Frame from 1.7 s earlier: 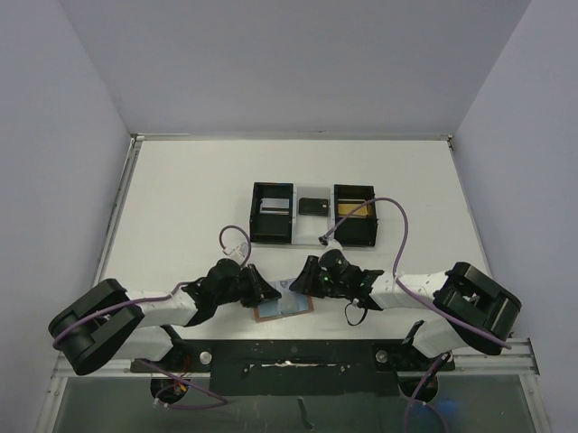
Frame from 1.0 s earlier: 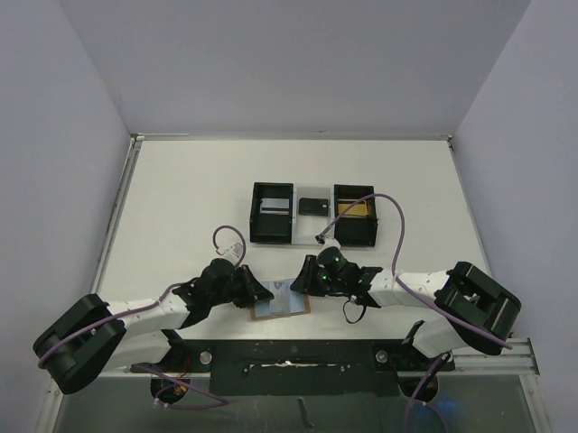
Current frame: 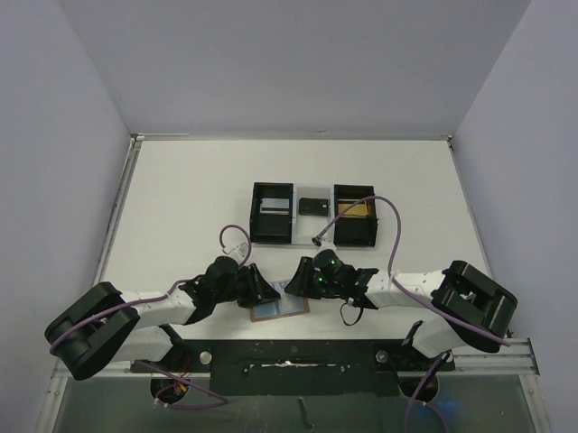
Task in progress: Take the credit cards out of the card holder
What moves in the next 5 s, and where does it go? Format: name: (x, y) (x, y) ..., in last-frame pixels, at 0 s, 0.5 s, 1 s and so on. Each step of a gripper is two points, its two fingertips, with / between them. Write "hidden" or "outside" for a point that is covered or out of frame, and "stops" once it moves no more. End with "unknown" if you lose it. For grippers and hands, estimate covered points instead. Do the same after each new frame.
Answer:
robot's right gripper: (286, 290)/(291, 291) (286, 288)/(291, 290) (287, 287)/(292, 289) (287, 288)/(292, 289) (288, 289)/(293, 290) (298, 282)/(304, 283) (298, 286)/(304, 287) (295, 287)/(299, 287) stops

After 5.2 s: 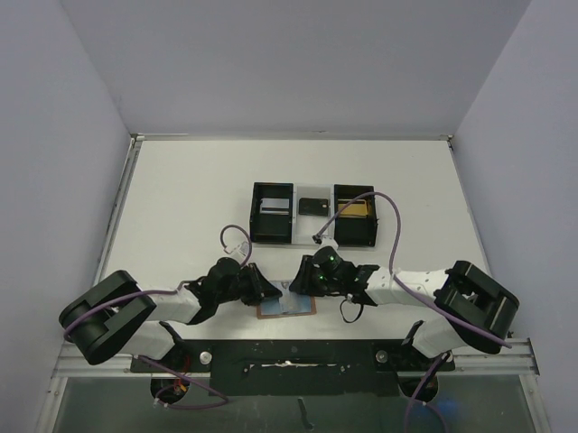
silver credit card: (287, 297) (287, 297) (281, 294) (277, 289) (279, 280) (285, 273) (287, 273) (288, 272) (288, 273) (290, 271) (293, 268)
robot's left gripper: (281, 294)/(282, 294) (286, 295)/(286, 295) (278, 294)/(278, 294) (275, 285)/(275, 285) (277, 278)/(277, 278) (281, 270)/(281, 270) (284, 271)/(284, 271) (284, 270)/(284, 270) (284, 270)/(284, 270) (283, 273)/(283, 273) (266, 260)/(275, 263)
robot's right gripper: (290, 289)/(295, 290) (289, 289)/(294, 290) (293, 288)/(299, 289) (293, 268)/(313, 272) (299, 264)/(318, 267) (290, 270)/(299, 268) (289, 273)/(292, 272) (287, 275)/(288, 274) (286, 274)/(287, 274) (286, 273)/(286, 273) (292, 270)/(292, 270)

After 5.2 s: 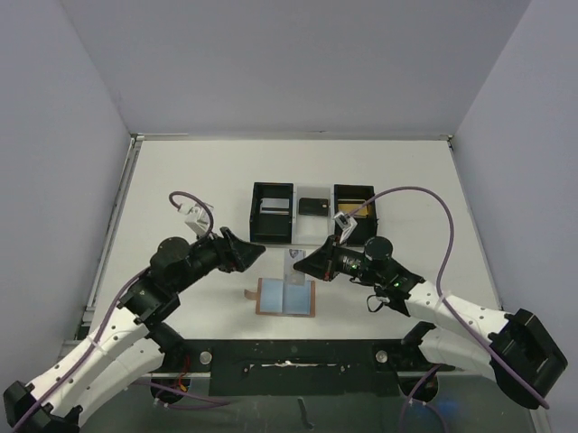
silver credit card: (294, 267) (293, 238) (292, 222) hidden hidden hidden hidden hidden hidden hidden hidden
robot's left gripper: (250, 245)/(264, 247) (196, 231)/(227, 229) (175, 235)/(206, 228) (175, 235)/(205, 228) (170, 235)/(201, 226) (155, 234)/(185, 223) (154, 234)/(185, 222) (157, 234)/(187, 223) (159, 233)/(190, 223) stops
robot's right gripper: (294, 265)/(294, 265) (293, 239)/(293, 239) (287, 215)/(287, 215) (267, 204)/(267, 204) (265, 206)/(265, 206) (271, 196)/(271, 196) (272, 199)/(272, 198) (273, 202)/(273, 200) (274, 205)/(276, 195) (275, 211)/(277, 196) (274, 213)/(278, 197)

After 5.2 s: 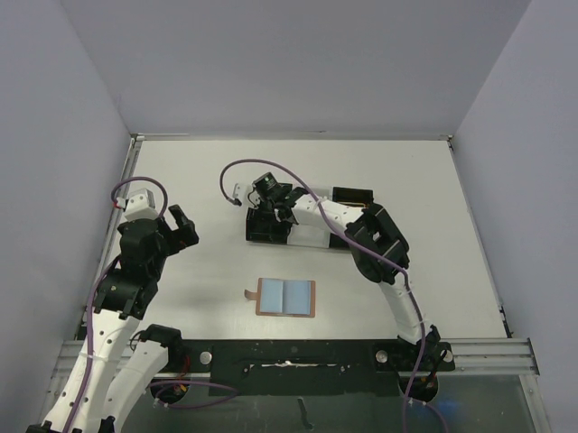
robot's left gripper: (162, 233)/(192, 223) (163, 233)/(193, 223) (175, 232)/(205, 225) (209, 233)/(229, 232) (262, 271)/(276, 271) (262, 284)/(273, 283) (262, 287)/(269, 286) (263, 293)/(265, 293) (263, 293)/(265, 293) (258, 289)/(260, 288) (251, 282)/(256, 281)
robot's right gripper: (272, 213)/(277, 196) (268, 182)/(287, 161) (323, 197)/(352, 200) (314, 242)/(334, 245) (304, 276)/(318, 281) (305, 284)/(314, 287) (298, 287)/(306, 290) (294, 289)/(299, 291) (282, 288)/(289, 290) (267, 281)/(275, 284) (261, 277)/(273, 280)

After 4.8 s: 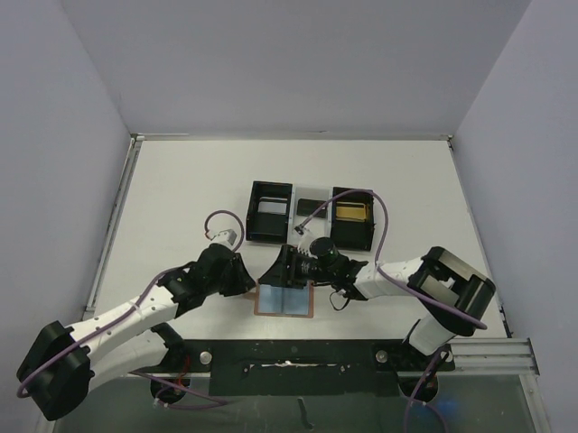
robot's left gripper: (252, 285)/(255, 284) (251, 283)/(258, 281) (259, 290)/(267, 289) (258, 294)/(263, 294) (260, 294)/(262, 294) (260, 294)/(263, 294) (261, 295)/(264, 295) (260, 292)/(262, 292) (248, 285)/(251, 284) (259, 286)/(265, 285) (261, 297)/(267, 297)
robot's right gripper: (260, 281)/(269, 284) (273, 270)/(287, 272) (295, 285)/(307, 288) (293, 292)/(303, 294) (290, 290)/(297, 291) (286, 288)/(299, 290) (280, 288)/(298, 289) (269, 287)/(281, 287) (260, 286)/(273, 285) (285, 286)/(294, 287) (285, 291)/(289, 292)

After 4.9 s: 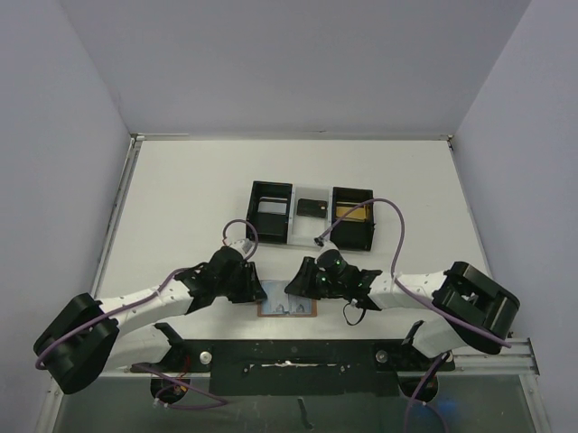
robot's left gripper: (261, 298)/(266, 297) (263, 297)/(267, 297) (263, 297)/(267, 297) (263, 295)/(266, 295) (264, 295)/(266, 295) (262, 287)/(267, 287) (277, 289)/(279, 289) stops

